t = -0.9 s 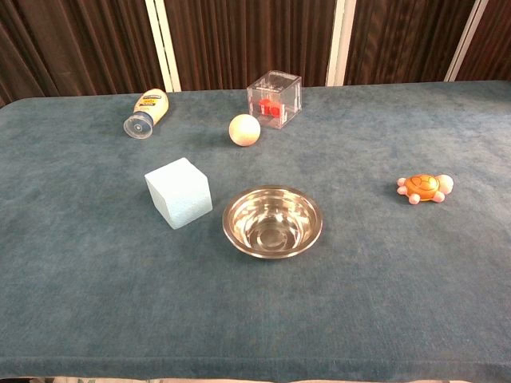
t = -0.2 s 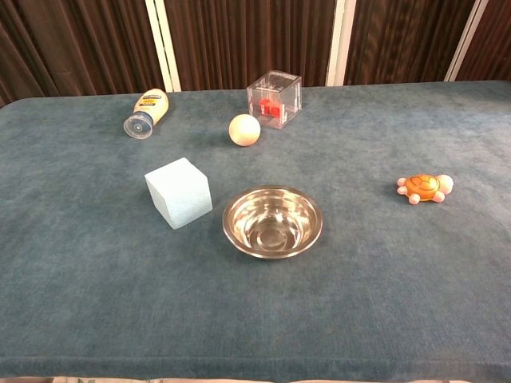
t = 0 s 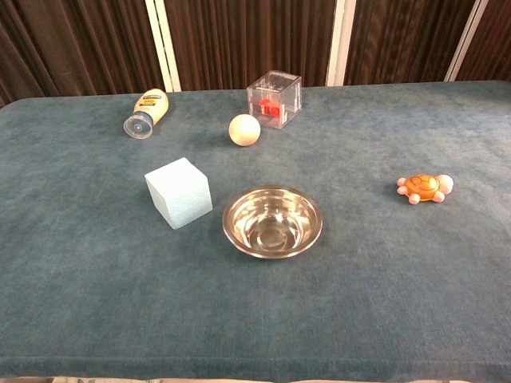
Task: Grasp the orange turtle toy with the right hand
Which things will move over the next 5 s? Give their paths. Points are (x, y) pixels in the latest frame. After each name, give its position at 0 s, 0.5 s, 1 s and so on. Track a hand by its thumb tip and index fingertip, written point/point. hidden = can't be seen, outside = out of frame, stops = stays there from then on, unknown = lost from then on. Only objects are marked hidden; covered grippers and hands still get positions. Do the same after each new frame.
orange turtle toy: (425, 188) (425, 188) (425, 188) (422, 189) (423, 191) (427, 186) (413, 191) (413, 191) (416, 181) (422, 173) (416, 188)
right hand: outside (477, 197)/(454, 152) (444, 205)/(430, 169) (419, 205)/(417, 178) (418, 207)/(424, 182) (422, 199)/(431, 177) (421, 213)/(409, 176) (413, 211)/(402, 175) (409, 195)/(406, 169) (412, 182)/(415, 163) (435, 199)/(418, 153)

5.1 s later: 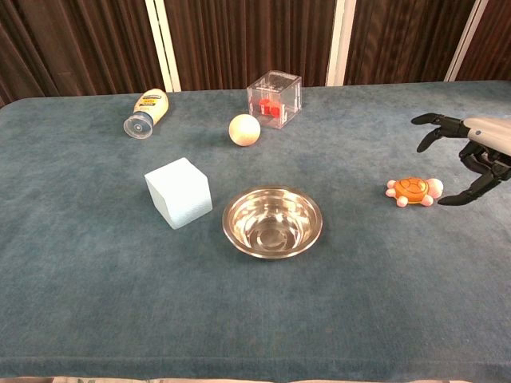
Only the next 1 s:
right hand: (439, 202)/(418, 151) (509, 182)/(504, 129) outside

